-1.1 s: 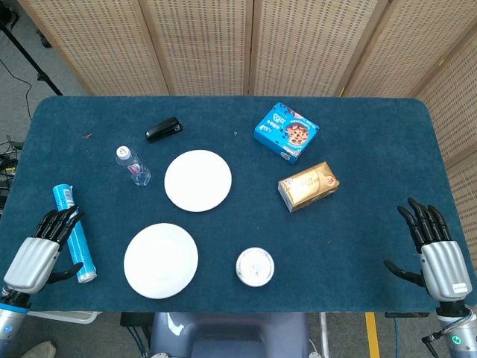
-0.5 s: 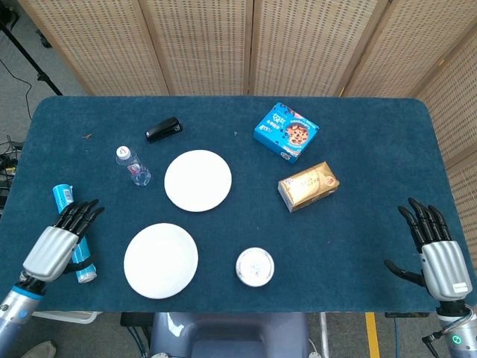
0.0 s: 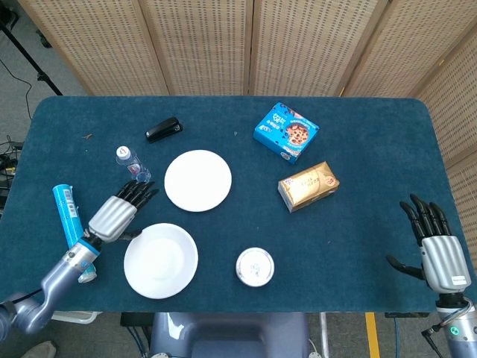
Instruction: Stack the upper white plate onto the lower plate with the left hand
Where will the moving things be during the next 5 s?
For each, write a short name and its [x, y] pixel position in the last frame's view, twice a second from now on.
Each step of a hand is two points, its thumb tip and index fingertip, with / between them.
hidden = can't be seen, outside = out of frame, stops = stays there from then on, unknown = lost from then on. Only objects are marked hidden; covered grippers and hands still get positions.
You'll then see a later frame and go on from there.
white plate: [198, 181] [198, 181] [198, 181] [198, 181] [199, 182] [197, 197] [176, 223] [159, 241] [152, 253] [147, 264] [146, 267]
left robot hand: [141, 231]/[159, 190] [174, 213]/[191, 175] [188, 209]/[202, 181] [189, 206]/[192, 201] [189, 205]/[192, 199] [180, 215]/[183, 210] [154, 240]/[158, 235] [134, 260]/[139, 254] [123, 275]/[139, 259] [113, 292]/[138, 256] [115, 299]/[143, 256]
right robot hand: [387, 257]/[400, 202] [390, 252]/[405, 198] [392, 250]/[409, 196] [393, 250]/[410, 196] [392, 251]/[409, 197] [390, 252]/[406, 198] [388, 254]/[405, 198] stops

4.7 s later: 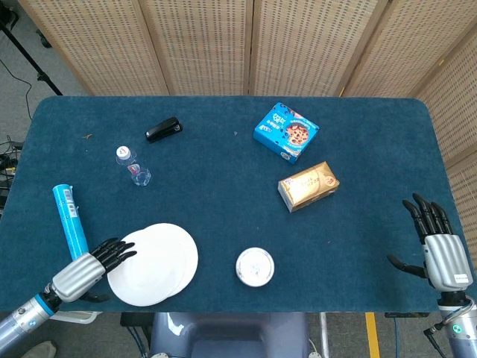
white plate: [145, 267] [146, 267] [149, 265] [157, 258] [157, 258] [157, 258] [158, 258] [160, 259] stops
left robot hand: [109, 298]/[136, 253] [120, 300]/[148, 258] [131, 301]/[160, 260] [139, 296]/[168, 254] [130, 293]/[157, 246] [128, 278]/[147, 229] [136, 281]/[158, 233] [143, 288]/[165, 240] [148, 293]/[169, 246] [145, 290]/[166, 241] [123, 274]/[139, 223]

